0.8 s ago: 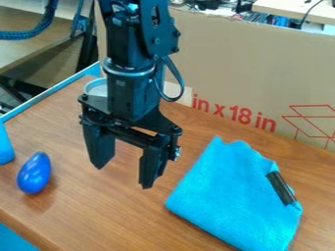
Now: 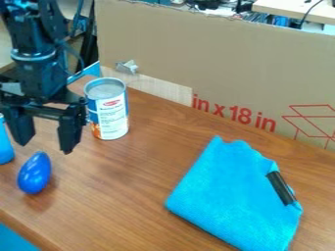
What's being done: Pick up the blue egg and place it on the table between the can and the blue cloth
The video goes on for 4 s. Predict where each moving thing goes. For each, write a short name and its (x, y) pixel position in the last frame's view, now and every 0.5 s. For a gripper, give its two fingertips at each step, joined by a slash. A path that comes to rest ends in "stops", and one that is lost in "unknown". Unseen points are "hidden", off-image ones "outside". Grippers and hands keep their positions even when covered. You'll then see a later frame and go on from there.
blue egg: (35, 173) (35, 173) (29, 173) (30, 160) (66, 157) (108, 159) (151, 160) (155, 160) (157, 159)
black robot gripper: (24, 145)/(66, 153) (11, 155)/(53, 162) (9, 172)/(47, 177) (13, 166)/(50, 172) (49, 162)/(85, 169) (94, 163)/(125, 171) (138, 164)/(165, 172) (139, 156)/(170, 164) (109, 132)/(145, 140)

